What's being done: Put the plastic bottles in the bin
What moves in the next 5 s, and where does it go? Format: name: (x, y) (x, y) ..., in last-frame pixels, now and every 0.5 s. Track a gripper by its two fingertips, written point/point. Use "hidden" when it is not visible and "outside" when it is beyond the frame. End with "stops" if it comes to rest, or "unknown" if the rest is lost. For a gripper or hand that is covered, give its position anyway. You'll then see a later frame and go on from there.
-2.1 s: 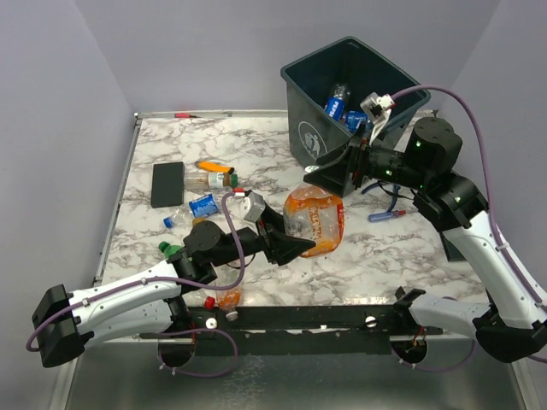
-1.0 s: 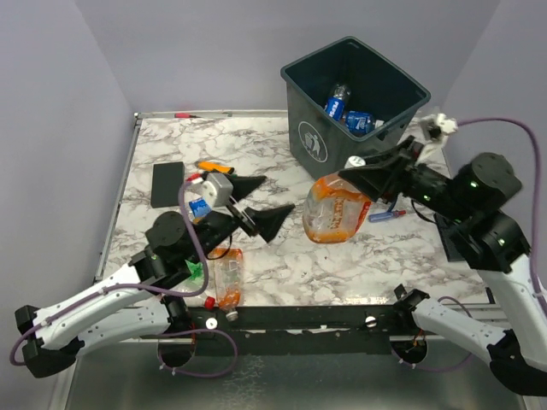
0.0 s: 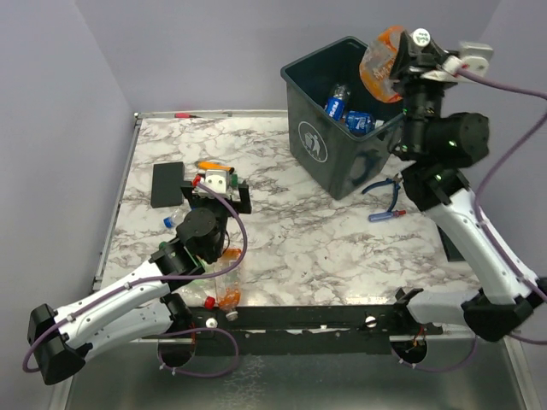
large crushed orange-label bottle: (389, 65) (377, 73) (362, 105) (352, 103) (344, 92) (335, 93) (336, 111) (345, 132) stops
dark green bin: (350, 115) (350, 115) (350, 115) (344, 119) (341, 122) stops
robot's left gripper: (208, 178)/(245, 181) (212, 178)/(247, 181) (213, 178)/(248, 182) (214, 178)/(249, 182) (215, 179)/(251, 183) (217, 179)/(252, 184) (218, 180)/(253, 185) (220, 180)/(254, 185) (220, 181)/(255, 186) (223, 182)/(257, 188) (224, 183)/(259, 189)
robot's right gripper: (404, 31)/(418, 32) (388, 35)/(400, 36) (369, 74)/(378, 76) (354, 77)/(362, 79) (365, 49)/(373, 51) (337, 59)/(346, 59) (329, 63)/(356, 63) (361, 104)/(388, 107) (404, 144)/(429, 155) (388, 166)/(409, 183) (400, 132)/(417, 151)

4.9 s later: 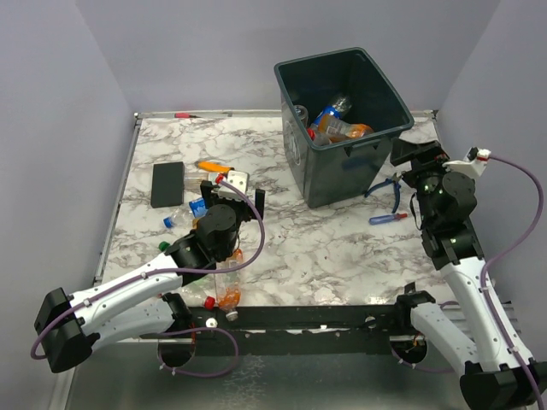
large crushed orange-label bottle: (345, 132) (345, 132) (342, 130) (319, 128) (295, 129) (294, 122) (302, 110) (305, 107) stops
dark green bin: (339, 125) (339, 124) (336, 123) (312, 122) (284, 124) (282, 118) (291, 108) (296, 105) stops
robot's left gripper: (224, 183)/(258, 189) (224, 183)/(258, 189) (226, 184)/(260, 190) (228, 186)/(262, 193) (229, 187)/(262, 195) (229, 188)/(261, 195) (228, 187)/(261, 194) (226, 186)/(260, 192) (212, 155)/(246, 150) (190, 185)/(219, 172) (180, 216)/(198, 192)
robot's right gripper: (396, 138)/(413, 157) (411, 103)/(425, 124) (394, 109)/(400, 117) (379, 103)/(381, 108) (339, 100)/(341, 104) (341, 88)/(344, 91) (355, 77)/(358, 80) (362, 67)/(378, 82) (377, 142)/(386, 151) (319, 211)/(329, 215) (316, 230)/(327, 232)

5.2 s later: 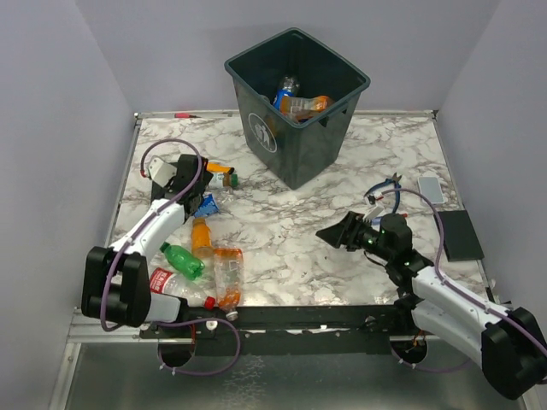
clear bottle with green cap: (210, 180) (210, 180) (211, 172) (213, 151) (245, 178) (277, 205) (277, 208) (284, 207) (298, 200) (305, 194) (305, 193)
robot's left gripper: (186, 200)/(201, 175) (193, 198)/(202, 173) (199, 187)/(202, 175) (198, 149)/(203, 138) (246, 164)/(255, 168) (278, 187)/(284, 198) (279, 193)/(283, 204) (279, 191)/(285, 206) (276, 191)/(285, 217) (297, 214)/(300, 240) (296, 208)/(301, 229)
robot's right gripper: (317, 233)/(328, 234) (317, 238)/(328, 239) (317, 235)/(329, 236) (320, 221)/(332, 218) (316, 227)/(324, 218) (293, 237)/(304, 223) (275, 222)/(286, 206) (269, 219)/(274, 210) (293, 207)/(299, 196) (291, 204)/(295, 194) (290, 205)/(294, 195)

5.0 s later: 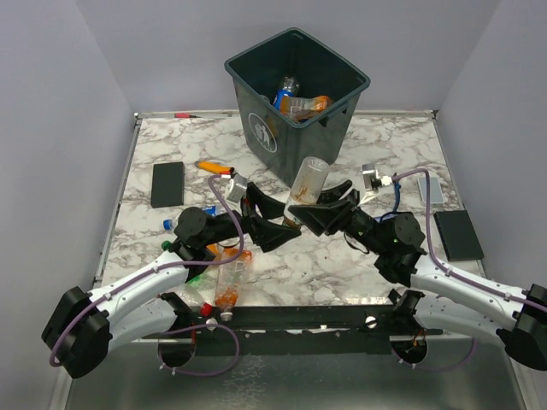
clear bottle with green cap: (305, 193) (289, 178) (266, 130) (280, 53) (286, 43) (294, 67) (308, 92) stops
robot's left gripper: (296, 208)/(301, 229) (297, 215)/(300, 225) (252, 163)/(262, 168) (282, 89)/(297, 90) (268, 76)/(281, 75) (275, 78)/(309, 80) (212, 121)/(250, 124) (201, 189)/(235, 190) (220, 206)/(251, 208) (221, 229)/(251, 227) (205, 209)/(222, 186)
robot's right gripper: (290, 205)/(294, 195) (290, 211)/(298, 193) (353, 221)/(365, 208) (326, 232)/(344, 230) (320, 236)/(337, 234) (323, 238)/(340, 235) (318, 241)/(335, 240) (298, 244)/(317, 240) stops

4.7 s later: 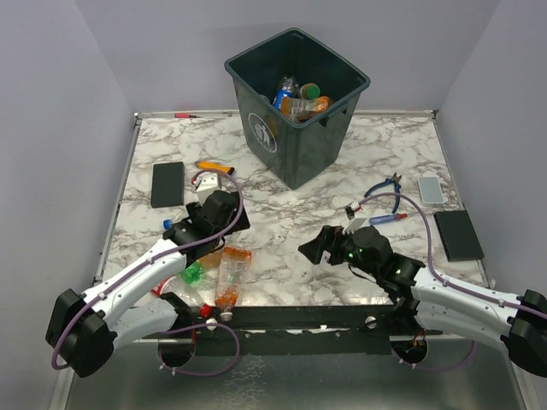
Pepsi bottle with blue cap: (201, 218) (201, 218) (201, 218) (201, 218) (201, 218) (202, 209) (204, 151) (277, 181) (298, 209) stops
robot's left gripper: (214, 222)/(243, 214) (210, 206)/(219, 179) (214, 216)/(216, 187) (213, 227)/(216, 199) (215, 230)/(218, 207) (217, 219)/(219, 207) (215, 160)/(223, 149) (270, 198)/(279, 206) (289, 228)/(292, 241) (289, 224)/(292, 237) (287, 220)/(293, 236)
robot's right gripper: (300, 247)/(320, 245) (303, 242)/(322, 239) (304, 244)/(323, 242) (306, 248)/(326, 246) (312, 245)/(331, 245) (314, 245)/(334, 245) (319, 237)/(340, 236) (315, 231)/(335, 224) (320, 204)/(337, 193) (306, 185)/(322, 178) (307, 180)/(314, 178)

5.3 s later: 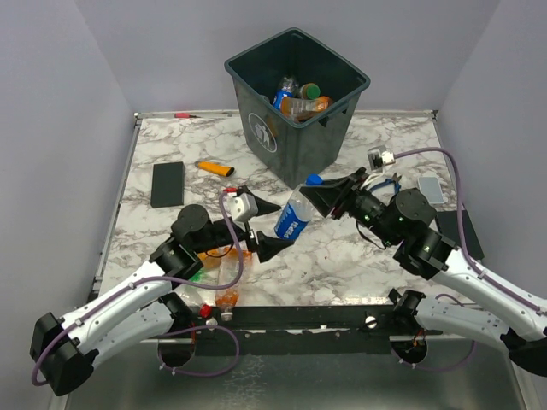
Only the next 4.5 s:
Pepsi bottle with blue cap: (296, 214) (289, 218) (287, 217) (287, 215) (294, 200) (311, 125) (321, 71) (317, 78) (317, 87) (319, 87)
robot's left gripper: (282, 209)/(294, 240) (292, 212)/(302, 239) (295, 218)/(300, 234) (295, 219)/(300, 234) (283, 207)/(296, 236) (251, 187)/(275, 209) (220, 180)/(250, 191) (209, 182)/(241, 188) (210, 182)/(242, 188) (206, 183)/(238, 186)
robot's right gripper: (302, 187)/(308, 183) (290, 198)/(295, 193) (290, 201)/(300, 191) (293, 188)/(299, 184) (298, 177)/(303, 173) (371, 76)/(380, 73) (335, 25)/(347, 25) (327, 36)/(337, 37) (299, 48)/(332, 50) (334, 99)/(358, 88)

